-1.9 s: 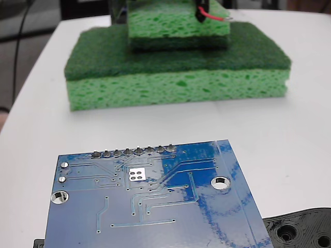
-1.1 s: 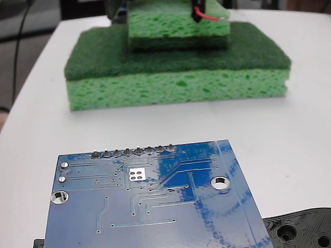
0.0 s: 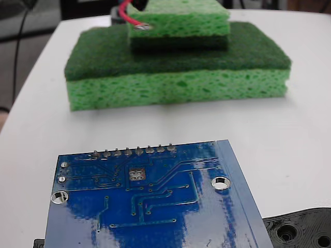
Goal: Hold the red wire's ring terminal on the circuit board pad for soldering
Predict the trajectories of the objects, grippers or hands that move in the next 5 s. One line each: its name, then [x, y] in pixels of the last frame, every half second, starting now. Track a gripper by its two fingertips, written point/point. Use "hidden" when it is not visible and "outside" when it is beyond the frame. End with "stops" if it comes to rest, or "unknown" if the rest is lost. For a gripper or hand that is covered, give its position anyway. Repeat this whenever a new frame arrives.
red wire with ring terminal: [130, 20] [105, 48] [112, 86] [113, 118] [115, 139] [116, 145] stops
black robot gripper: [29, 8]/[140, 9] [6, 28]/[123, 26] [4, 51]/[127, 49] [7, 73]/[127, 72] [9, 89]/[128, 90] [10, 94]/[128, 97] [8, 93]/[126, 96] [8, 92]/[126, 96] [10, 89]/[129, 97] [11, 86]/[128, 95] [11, 85]/[128, 95]

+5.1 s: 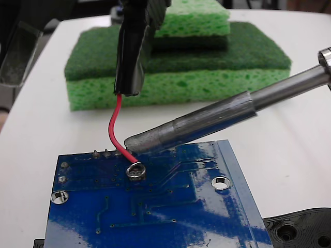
red wire with ring terminal: [116, 144] [116, 144] [116, 144] [115, 139] [108, 114] hidden hidden hidden [226, 18] [226, 18] [223, 18]
metal soldering iron: [238, 108] [238, 128] [240, 126] hidden hidden hidden hidden hidden hidden hidden hidden
black robot gripper: [11, 85]/[128, 95] [11, 85]/[128, 95] [11, 85]/[128, 95] [10, 81]/[127, 90] [8, 63]/[123, 70] outside outside outside [124, 20]/[211, 22] [123, 20]/[210, 21] [121, 20]/[208, 21]

